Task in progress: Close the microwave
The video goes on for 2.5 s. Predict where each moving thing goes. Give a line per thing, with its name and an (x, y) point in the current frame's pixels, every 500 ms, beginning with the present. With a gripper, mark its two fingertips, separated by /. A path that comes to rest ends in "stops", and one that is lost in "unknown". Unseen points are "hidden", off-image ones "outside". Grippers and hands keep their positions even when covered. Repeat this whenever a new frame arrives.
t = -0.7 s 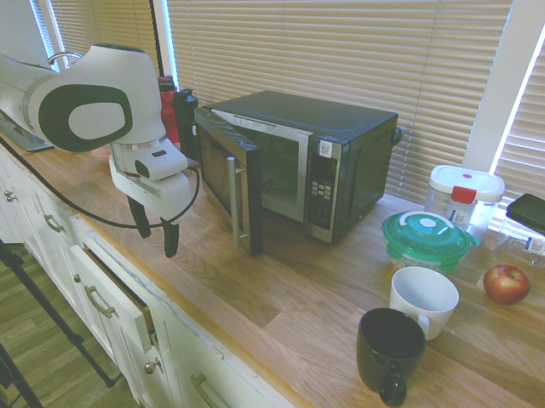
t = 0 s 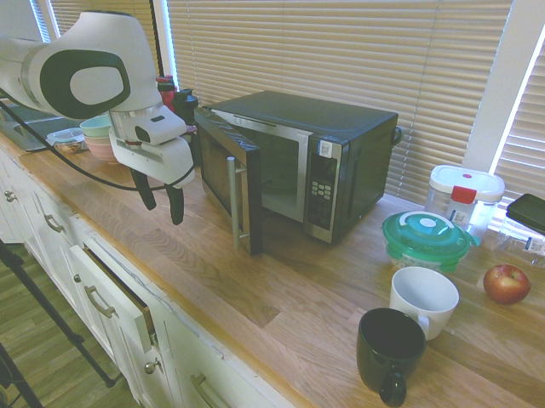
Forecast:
microwave door: (227, 177) (227, 177) (240, 172) (251, 168) stops
gripper: (178, 224)/(154, 211) (216, 195)/(191, 185) (251, 174)/(225, 166) (282, 166)/(256, 160) (272, 178)/(246, 171) (244, 210)/(218, 201)

